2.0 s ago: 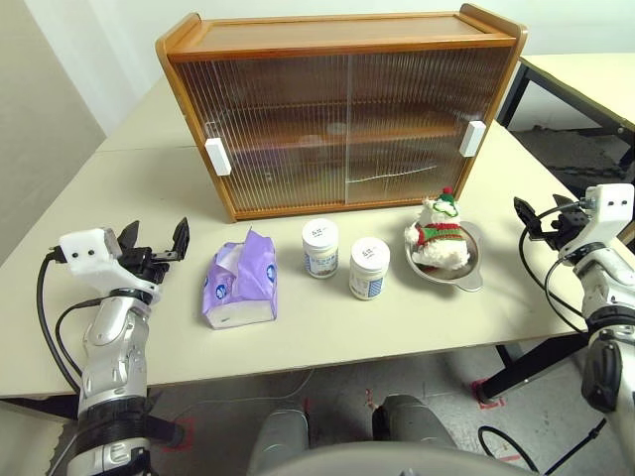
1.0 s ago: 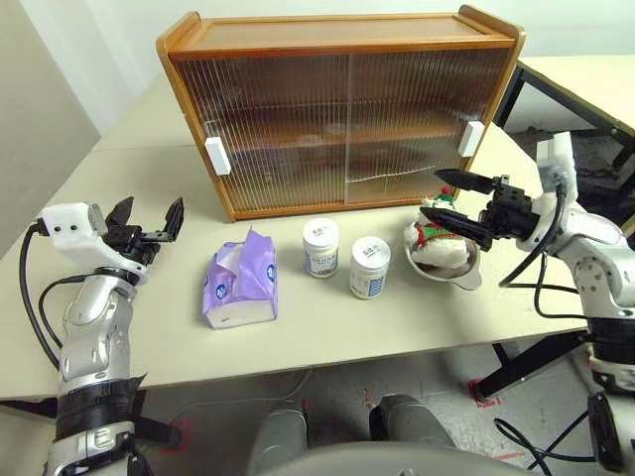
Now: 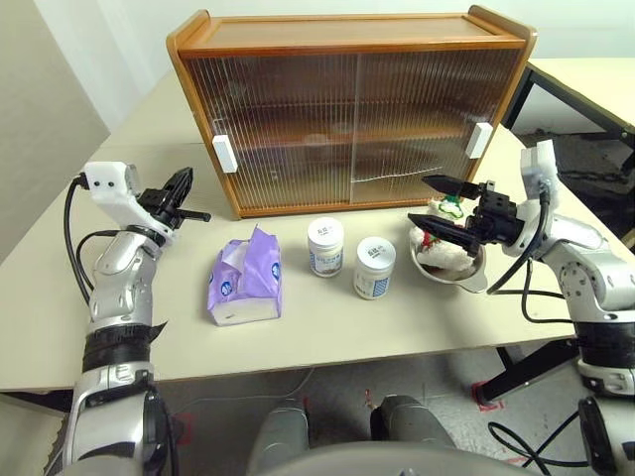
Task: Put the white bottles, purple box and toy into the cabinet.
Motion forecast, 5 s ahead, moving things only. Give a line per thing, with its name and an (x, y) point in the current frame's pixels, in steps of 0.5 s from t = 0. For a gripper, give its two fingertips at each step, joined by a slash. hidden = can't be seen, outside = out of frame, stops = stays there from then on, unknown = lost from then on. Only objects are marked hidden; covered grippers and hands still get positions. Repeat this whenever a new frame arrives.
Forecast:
ribbed glass sliding door: (285, 131) (290, 131) (294, 130) (304, 131) (337, 129) (374, 128) (395, 127) stops
left gripper: (187, 169)/(192, 168) (211, 153)/(215, 153) (218, 146)/(222, 146) (233, 147)/(237, 148) (267, 142)/(271, 143) (304, 139)/(308, 140) (325, 142)/(329, 144) (314, 138)/(323, 144) (271, 152)/(292, 162) (223, 212)/(253, 216) (198, 252)/(229, 252)
right gripper: (408, 215)/(422, 178) (408, 213)/(423, 178) (408, 212)/(422, 177) (407, 211)/(422, 175) (407, 210)/(423, 175) (407, 209)/(424, 175) (407, 208)/(424, 174) (406, 209)/(422, 174) (403, 210)/(417, 177) (398, 212)/(411, 179) (395, 213)/(408, 180)

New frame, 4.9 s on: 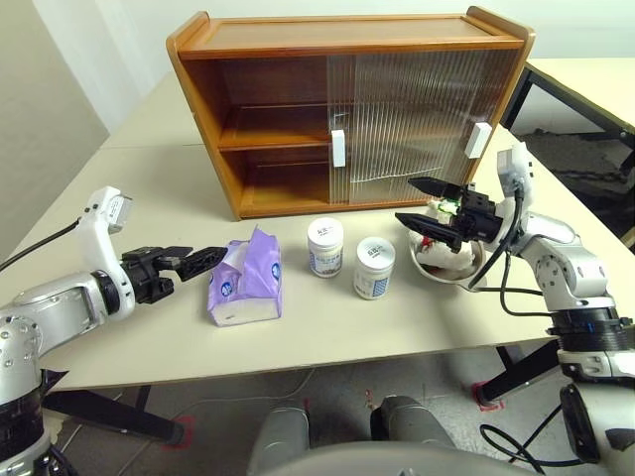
purple tissue pack: (245, 282) (242, 284) (244, 280) (252, 269) (256, 223) (251, 173) (255, 142) (259, 122) (266, 120) stops
left gripper: (193, 248)/(228, 249) (214, 267)/(235, 265) (224, 271)/(235, 269) (227, 256)/(234, 256) (229, 210)/(234, 212) (221, 160)/(226, 163) (223, 126)/(229, 132) (225, 101)/(231, 111) (238, 91)/(245, 98) (240, 90)/(248, 95) (226, 91)/(238, 97)
right gripper: (395, 213)/(408, 180) (396, 213)/(409, 180) (394, 212)/(409, 179) (391, 210)/(405, 176) (388, 208)/(403, 175) (384, 208)/(400, 175) (382, 210)/(398, 177) (381, 212)/(397, 178) stops

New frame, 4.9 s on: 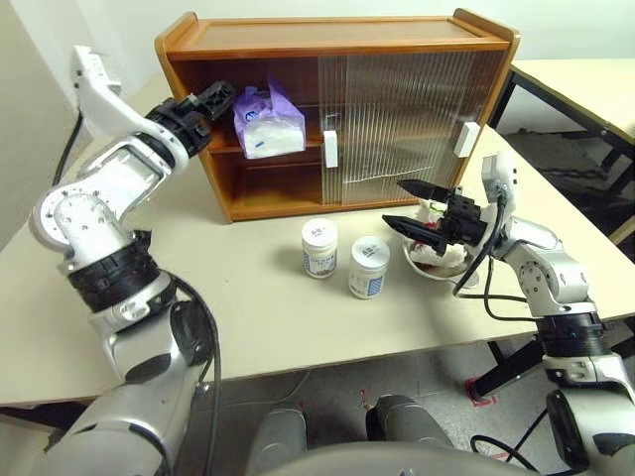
ribbed glass sliding door: (389, 128) (393, 128) (390, 128) (388, 128) (387, 128) (385, 127) (383, 127) (383, 127) (380, 127) (376, 127) (372, 127)
purple tissue pack: (269, 122) (273, 121) (270, 121) (263, 116) (261, 109) (260, 107) (259, 107) (260, 107) (257, 108) (253, 108) (248, 109)
left gripper: (224, 82)/(235, 89) (231, 126)/(251, 129) (260, 143)/(269, 145) (260, 141)/(265, 142) (260, 132)/(264, 133) (265, 127)/(275, 131) (262, 160)/(280, 177) (258, 219)/(280, 251) (268, 237)/(291, 271) (282, 237)/(306, 269) (296, 237)/(320, 268)
right gripper: (382, 216)/(397, 182) (384, 216)/(398, 182) (384, 214)/(398, 180) (386, 214)/(400, 180) (387, 214)/(402, 180) (387, 214)/(402, 180) (387, 214)/(402, 179) (386, 212)/(401, 178) (388, 212)/(403, 177) (391, 211)/(406, 176) (394, 210)/(410, 175)

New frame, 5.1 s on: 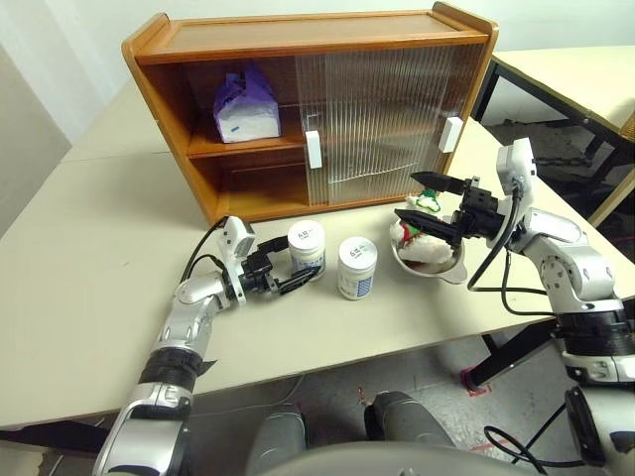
white bottle: (308, 251) (288, 232) (265, 201) (259, 182) (270, 177) (277, 176) stops
left gripper: (296, 237)/(321, 267) (277, 225)/(304, 247) (256, 198)/(284, 210) (248, 182)/(277, 187) (257, 178)/(287, 181) (263, 178)/(293, 181) (255, 178)/(296, 181) (242, 191)/(282, 193) (245, 186)/(257, 188) (247, 182)/(252, 183) (258, 179)/(263, 180)

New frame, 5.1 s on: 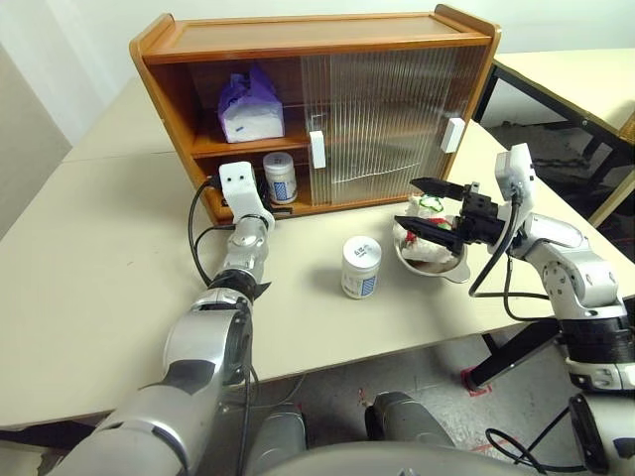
white bottle: (280, 178) (295, 176) (297, 176) (301, 175) (311, 174) (309, 174) (305, 174) stops
white bottle: (360, 268) (361, 270) (359, 270) (362, 270) (369, 269) (368, 269) (365, 269) (364, 269) (361, 266) (314, 218) (272, 194)
left gripper: (261, 178)/(266, 179) (273, 177)/(278, 178) (274, 175)/(279, 176) (270, 171)/(280, 175) (270, 195)/(297, 209) (311, 227)/(330, 258) (335, 244)/(348, 282) (352, 250)/(363, 289) (353, 255)/(363, 289) (303, 218)/(325, 236) (256, 197)/(287, 203)
right gripper: (394, 217)/(410, 181) (395, 215)/(411, 180) (394, 212)/(413, 178) (398, 202)/(418, 173) (403, 196)/(423, 168) (415, 213)/(428, 178) (420, 232)/(428, 192) (416, 233)/(424, 192) (414, 230)/(423, 190) stops

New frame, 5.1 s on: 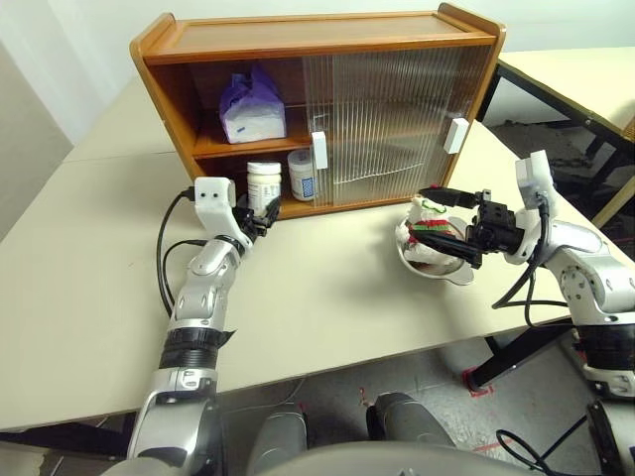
purple tissue pack: (253, 109) (254, 109) (256, 109) (256, 109) (254, 111) (253, 115) (252, 120) (250, 122) (246, 120) stops
white bottle: (264, 189) (261, 187) (250, 185) (256, 182) (259, 183) (259, 186) (259, 189) (259, 192) (257, 190) stops
left gripper: (247, 192)/(280, 196) (244, 190)/(277, 193) (235, 189)/(267, 189) (242, 185)/(273, 186) (244, 188)/(276, 188) (244, 191)/(276, 191) (245, 194)/(276, 194) (245, 197)/(276, 197) (243, 197)/(274, 197) (237, 198)/(274, 198) (231, 199)/(276, 199)

